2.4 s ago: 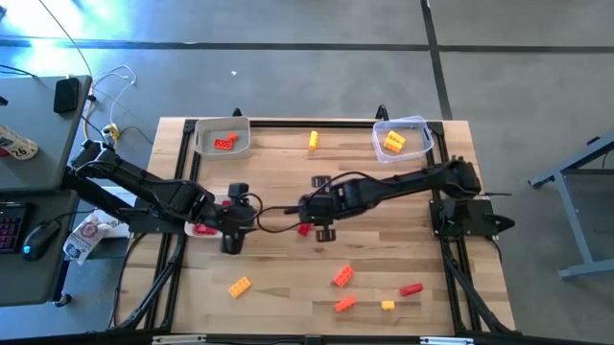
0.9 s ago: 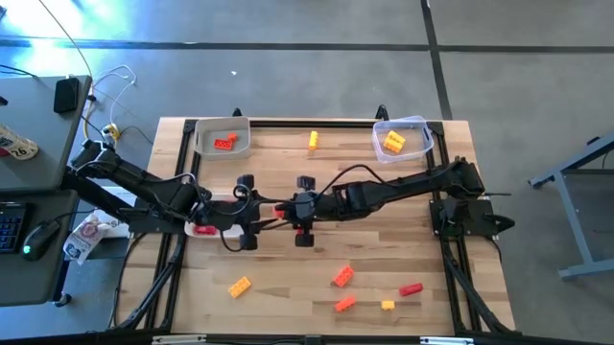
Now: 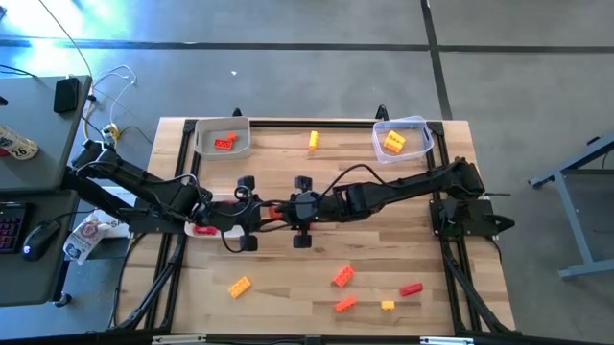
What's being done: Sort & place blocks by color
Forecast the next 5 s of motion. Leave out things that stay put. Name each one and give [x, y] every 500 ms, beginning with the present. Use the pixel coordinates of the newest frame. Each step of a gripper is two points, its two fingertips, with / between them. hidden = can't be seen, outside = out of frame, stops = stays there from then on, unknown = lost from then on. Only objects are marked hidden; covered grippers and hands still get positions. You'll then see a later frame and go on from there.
orange block: [276, 212] [272, 207] hidden hidden [231, 127] hidden hidden hidden hidden hidden hidden
robot's left gripper: [278, 208]/[278, 216] [274, 204]/[275, 212] [253, 167]/[255, 174] [239, 143]/[243, 149] [227, 128]/[234, 132] [227, 131]/[233, 135] [228, 134]/[235, 138] [226, 135]/[235, 141] [225, 139]/[234, 146] [234, 158]/[241, 166] [240, 168]/[246, 177]
robot's right gripper: [279, 217]/[279, 209] [281, 222]/[282, 205] [286, 222]/[287, 205] [288, 226]/[284, 210] [287, 218]/[283, 201] [290, 223]/[285, 208] [296, 228]/[291, 214] [300, 233]/[294, 218] [305, 237]/[297, 224] [308, 231]/[299, 219] [312, 229]/[302, 218]

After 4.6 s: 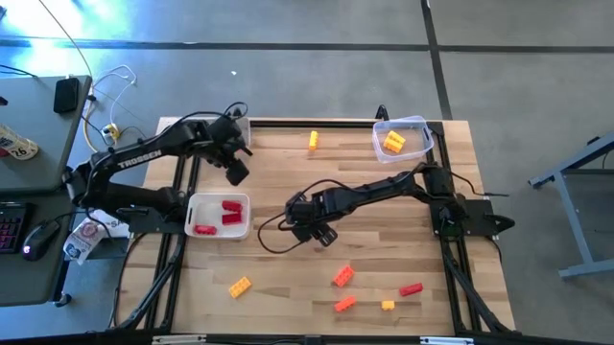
robot's left gripper: [236, 161]/[243, 170] [240, 169]/[246, 178] [242, 170]/[248, 179] [244, 169]/[249, 179] [245, 168]/[249, 179] [251, 174]/[253, 186] [270, 185]/[268, 198] [280, 193]/[277, 207] [286, 196]/[283, 211] [288, 196]/[287, 205] [289, 202]/[287, 210]
robot's right gripper: [309, 229]/[300, 218] [312, 230]/[303, 219] [312, 230]/[309, 224] [313, 234]/[311, 228] [310, 232]/[310, 225] [309, 224]/[308, 216] [303, 214]/[304, 206] [292, 206]/[293, 198] [286, 204]/[288, 196] [287, 205]/[289, 197] [288, 214]/[290, 205]

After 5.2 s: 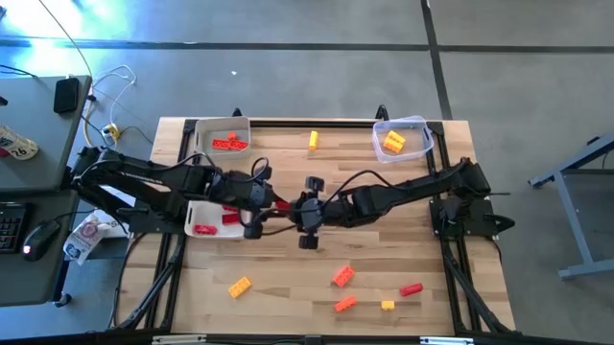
red block: [283, 207] [270, 214] [244, 221] [234, 223] [233, 228] [234, 229] [235, 230] [235, 230] [235, 230] hidden [235, 230]
orange block: [342, 276] [342, 276] [342, 276] [342, 276] hidden hidden hidden hidden hidden hidden [296, 219]
robot's left gripper: [288, 205]/[286, 213] [270, 210]/[269, 218] [245, 217]/[245, 224] [230, 214]/[230, 222] [228, 211]/[228, 218] [229, 209]/[229, 219] [229, 208]/[230, 220] [229, 208]/[229, 220] [230, 209]/[229, 221] [255, 210]/[253, 222] [280, 209]/[277, 223]
robot's right gripper: [289, 218]/[290, 206] [299, 239]/[299, 223] [323, 257]/[320, 242] [337, 275]/[332, 260] [343, 283]/[337, 269] [346, 283]/[340, 270] [347, 281]/[341, 268] [346, 278]/[342, 268] [336, 264]/[335, 257] [314, 242]/[314, 235] [302, 227]/[303, 219]

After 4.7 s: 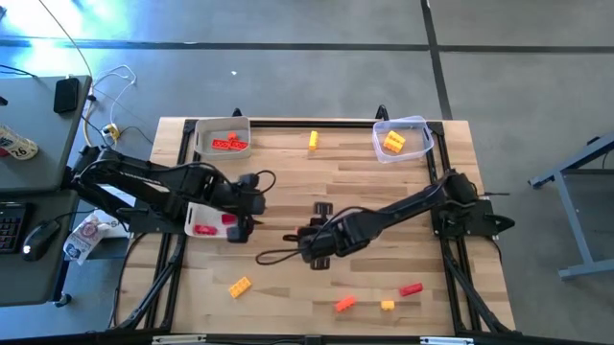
orange block: hidden [296, 219] [293, 217] [289, 214] [286, 215] [281, 207] [268, 182] [252, 149] hidden hidden hidden
robot's left gripper: [265, 210]/[263, 223] [284, 209]/[281, 223] [287, 210]/[284, 225] [288, 205]/[286, 219] [288, 208]/[286, 218] [283, 209]/[281, 217] [272, 173]/[273, 180] [250, 137]/[254, 143] [236, 125]/[241, 130] [237, 132]/[241, 137] [234, 135]/[238, 140]
robot's right gripper: [307, 237]/[307, 229] [298, 224]/[300, 216] [292, 217]/[294, 209] [289, 220]/[291, 212] [287, 219]/[289, 211] [286, 225]/[290, 211] [305, 228]/[310, 214] [324, 230]/[329, 216] [353, 229]/[358, 215] [372, 260]/[373, 245] [389, 284]/[390, 268]

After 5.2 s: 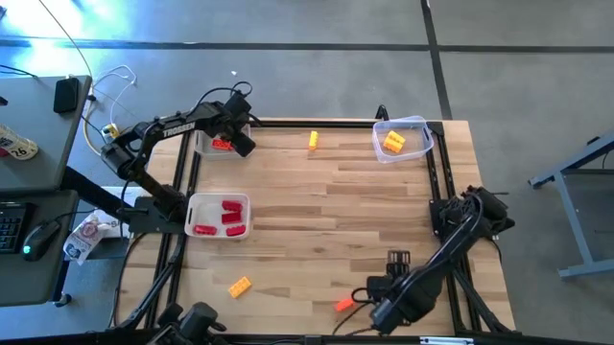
robot's left gripper: [233, 137]/[239, 142] [231, 137]/[237, 143] [218, 138]/[226, 146] [225, 145]/[233, 152] [232, 149]/[239, 156] [234, 145]/[241, 154] [241, 155]/[246, 165] [247, 171]/[250, 182] [250, 184]/[252, 196] [253, 191]/[254, 204] [255, 191]/[256, 204]
robot's right gripper: [393, 292]/[393, 276] [397, 302]/[396, 286] [392, 308]/[391, 292] [388, 313]/[387, 297] [389, 312]/[388, 298] [380, 295]/[380, 290] [376, 254]/[376, 250] [359, 212]/[360, 208] [365, 163]/[368, 159] [386, 135]/[389, 132] [391, 130]/[394, 127]

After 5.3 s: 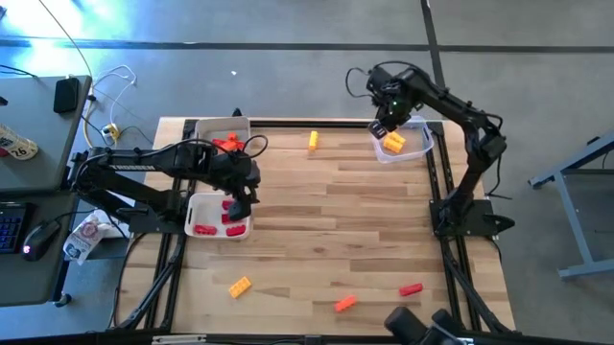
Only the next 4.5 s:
robot's left gripper: [258, 188]/[259, 201] [262, 180]/[264, 193] [261, 175]/[265, 188] [261, 175]/[265, 188] [260, 172]/[264, 185] [265, 173]/[269, 186] [267, 177]/[270, 190] stops
robot's right gripper: [390, 130]/[393, 128] [394, 127]/[397, 125] [388, 138]/[391, 136] [389, 144]/[394, 141] [391, 148]/[399, 142] [385, 147]/[392, 140] [370, 181]/[374, 171] [361, 219]/[361, 205] [356, 256]/[352, 240] [353, 288]/[348, 273]

